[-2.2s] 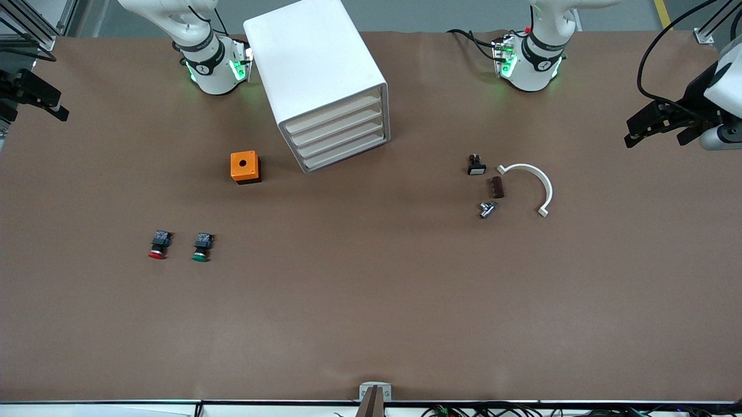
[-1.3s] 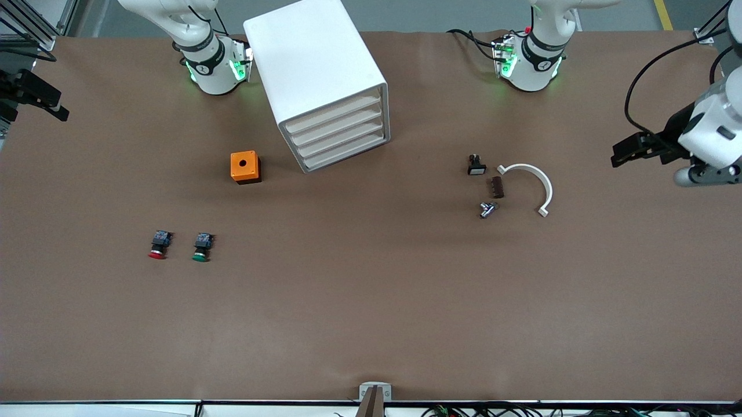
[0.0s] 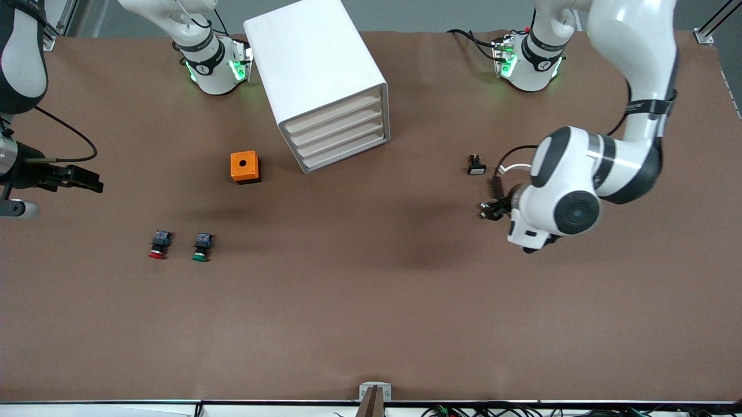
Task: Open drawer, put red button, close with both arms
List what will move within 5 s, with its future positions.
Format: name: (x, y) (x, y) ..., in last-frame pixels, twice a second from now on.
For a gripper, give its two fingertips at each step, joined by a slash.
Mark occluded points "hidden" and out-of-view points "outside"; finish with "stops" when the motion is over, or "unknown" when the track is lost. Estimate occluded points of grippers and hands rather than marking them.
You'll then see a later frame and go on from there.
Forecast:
red push button: (160, 244) (160, 244) (160, 244) (160, 244) (160, 244) (160, 244) (160, 244) (164, 242) (174, 237) (215, 212) (257, 186)
white cabinet drawer: (322, 88) (322, 88) (322, 88) (322, 88) (322, 88) (322, 88) (322, 88) (323, 90) (326, 95) (332, 108) (338, 122)
robot's left gripper: (490, 205)/(520, 187) (427, 199)/(445, 169) (389, 180)/(399, 148) (369, 162)/(374, 133) (361, 150)/(361, 135) (359, 132)/(358, 119) (356, 121)/(355, 112) (352, 111)/(351, 107) (354, 117)/(354, 115) (365, 145)/(365, 143) (375, 162)/(375, 159)
robot's right gripper: (58, 187)/(99, 189) (77, 207)/(113, 211) (95, 224)/(128, 228) (118, 235)/(148, 240) (133, 238)/(161, 243) (143, 238)/(170, 242) (150, 237)/(173, 240) (160, 237)/(171, 239) (174, 228)/(186, 232) (186, 201)/(198, 207) (258, 167)/(269, 176)

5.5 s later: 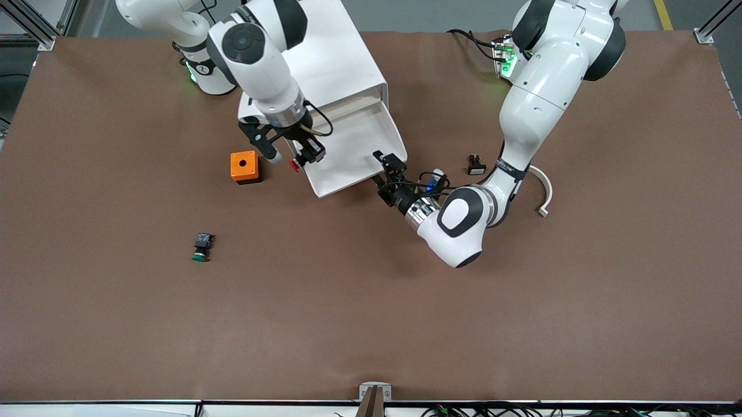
red push button: (303, 159) (335, 153) (348, 148) (350, 152) (351, 152) (351, 152) (351, 152) hidden hidden hidden hidden
white cabinet drawer: (344, 137) (344, 137) (344, 137) (344, 137) (344, 137) (344, 137) (344, 137) (343, 133) (338, 121) (332, 109) (326, 98)
robot's left gripper: (372, 172)/(374, 153) (376, 195)/(389, 166) (378, 203)/(400, 177) (374, 219)/(401, 199) (376, 228)/(405, 212) (366, 219)/(397, 206) (355, 206)/(385, 194) (345, 193)/(375, 182) (338, 176)/(368, 165) (330, 161)/(360, 149) (324, 150)/(354, 139)
robot's right gripper: (310, 149)/(319, 158) (340, 145)/(349, 155) (355, 140)/(363, 150) (352, 136)/(367, 155) (315, 142)/(342, 164) (218, 159)/(255, 175) (107, 170)/(148, 177) (56, 173)/(101, 176) (53, 173)/(99, 176) (37, 167)/(85, 170) (28, 145)/(76, 148)

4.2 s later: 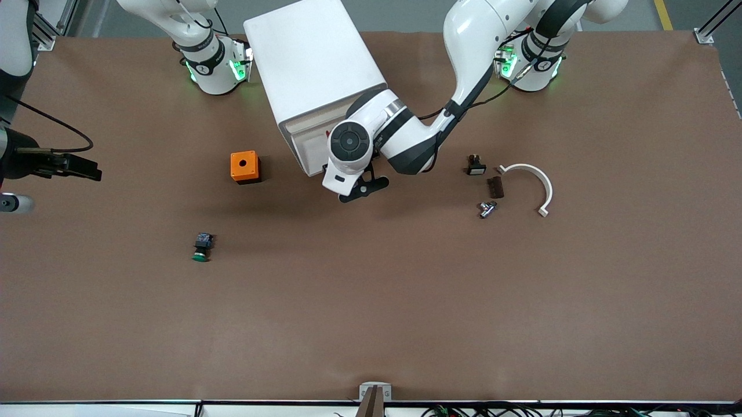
white cabinet drawer: (335, 116) (330, 105) (324, 94) (322, 89) stops
robot's left gripper: (336, 170)/(365, 159) (329, 158)/(358, 147) (323, 147)/(352, 136) (321, 141)/(349, 130) (321, 146)/(351, 135) (393, 155)/(431, 149) (490, 137)/(532, 141) (571, 130)/(615, 137) (618, 140)/(664, 149) (620, 159)/(668, 164) (633, 169)/(680, 171)
robot's right gripper: (52, 173)/(97, 176) (29, 156)/(78, 160) (24, 139)/(72, 142) (32, 133)/(77, 135) (26, 128)/(73, 130) (21, 131)/(70, 131) (20, 130)/(69, 131) (20, 128)/(69, 129) (24, 128)/(71, 128) stops

